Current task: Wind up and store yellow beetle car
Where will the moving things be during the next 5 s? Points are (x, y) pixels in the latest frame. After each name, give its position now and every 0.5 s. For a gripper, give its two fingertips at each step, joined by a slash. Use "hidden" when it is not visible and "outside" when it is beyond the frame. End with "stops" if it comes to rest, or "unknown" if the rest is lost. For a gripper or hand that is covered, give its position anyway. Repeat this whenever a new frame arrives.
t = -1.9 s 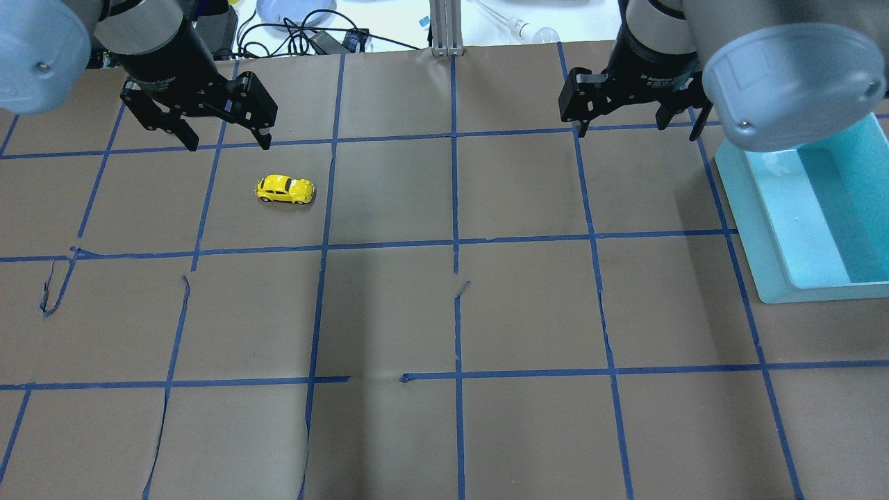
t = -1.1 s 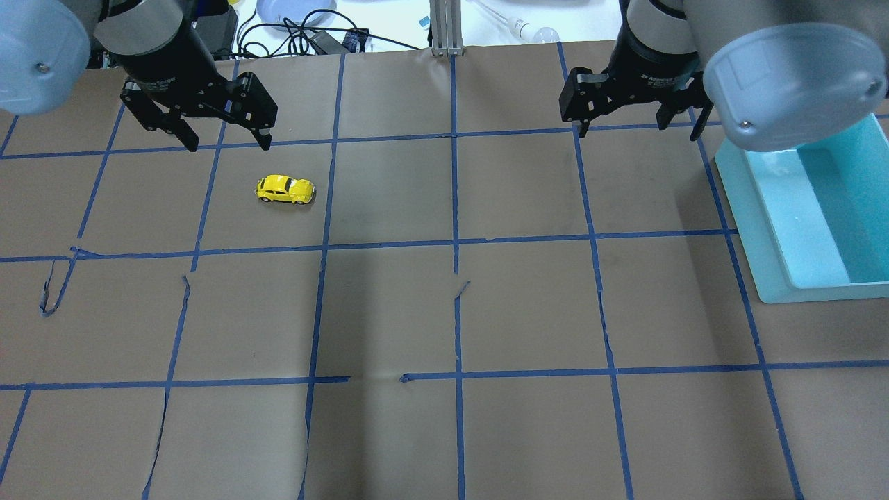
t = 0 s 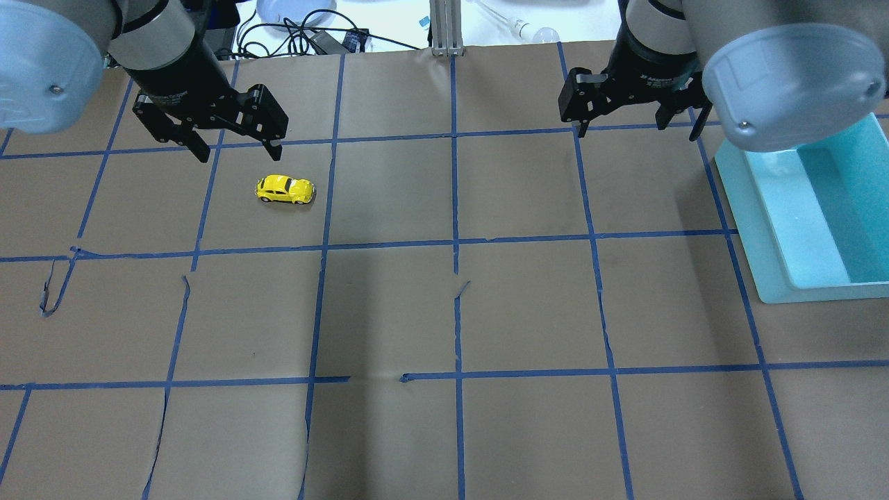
robot's left gripper: (211, 158)/(276, 155) (206, 153)/(272, 152) (198, 155)/(264, 155) (201, 155)/(266, 154) (209, 150)/(273, 147) (212, 145)/(275, 140) (221, 155)/(279, 133) (235, 167)/(281, 130) (236, 178)/(267, 137) (256, 190)/(275, 150) (269, 202)/(285, 164)

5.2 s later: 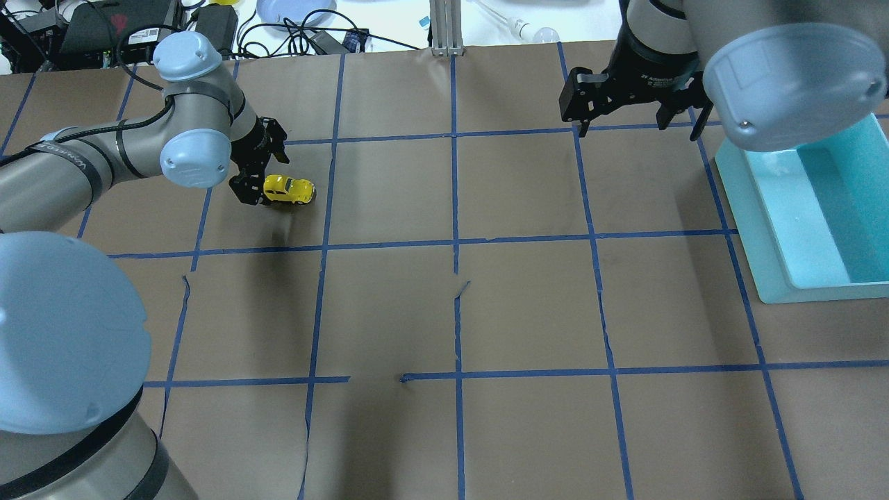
robot's left gripper: (271, 205)/(287, 168) (274, 208)/(288, 172) (278, 191)/(284, 172) (274, 181)/(278, 162) (285, 186)/(286, 168) (289, 189)/(291, 171) (289, 192)/(290, 174) (283, 194)/(285, 176) (279, 192)/(281, 174) (273, 193)/(276, 175) (266, 194)/(269, 176)

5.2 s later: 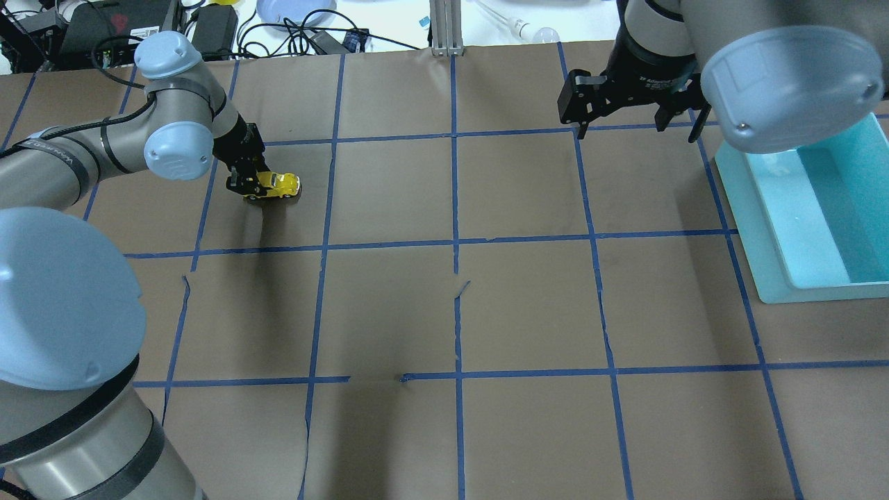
yellow beetle toy car: (272, 186) (267, 186) (257, 188) (258, 190) (287, 189) (356, 188) (502, 184) (565, 182) (582, 182) (591, 182) (593, 182)
robot's left gripper: (264, 194)/(268, 177) (256, 195)/(259, 177) (252, 197)/(256, 179) (242, 199)/(246, 181) (232, 190)/(239, 156) (215, 175)/(242, 137) (190, 152)/(244, 130) (222, 155)/(285, 139) (234, 163)/(298, 157) (214, 165)/(280, 162) (200, 167)/(267, 167)
robot's right gripper: (583, 131)/(656, 125) (583, 131)/(656, 125) (583, 130)/(657, 125) (583, 131)/(656, 125) (583, 131)/(656, 125) (583, 131)/(656, 125) (583, 131)/(657, 125) (583, 131)/(656, 125) (584, 130)/(657, 123) (582, 133)/(650, 118) (571, 156)/(620, 124)

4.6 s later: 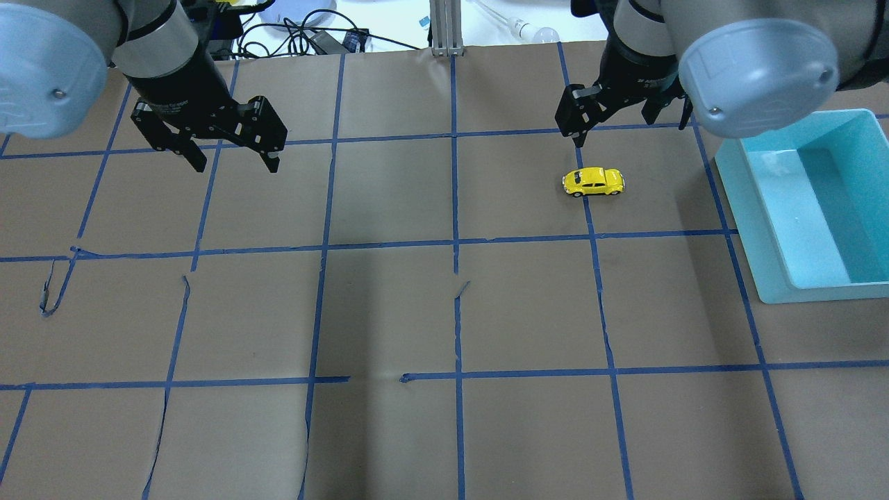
yellow beetle toy car: (593, 182) (593, 182) (593, 182) (593, 182) (593, 182) (593, 182) (593, 182) (593, 184) (594, 184) (636, 160) (732, 144)
robot's right gripper: (580, 139)/(645, 119) (569, 161)/(612, 127) (558, 172)/(585, 133) (570, 183)/(575, 142) (586, 181)/(573, 142) (608, 192)/(595, 155) (605, 199)/(596, 163) (601, 200)/(594, 166) (600, 192)/(596, 174) (627, 163)/(623, 143) (747, 147)/(742, 125)

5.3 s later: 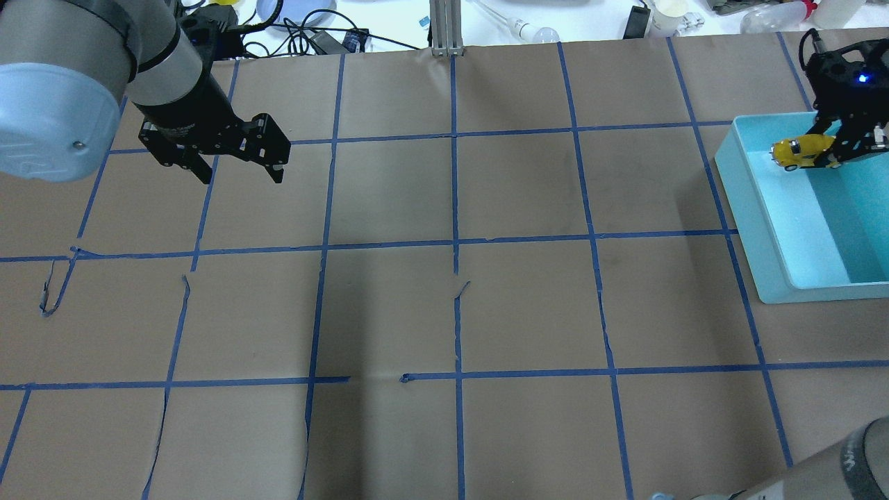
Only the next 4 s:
yellow beetle toy car: (806, 151) (813, 184) (812, 199) (806, 203) stops
robot's right gripper: (814, 162)/(806, 140) (833, 198)/(822, 177) (822, 212)/(812, 193) (835, 212)/(818, 179) (870, 188)/(855, 138) (880, 150)/(876, 98) (797, 133)/(820, 86) (696, 137)/(740, 94) (605, 136)/(669, 106)

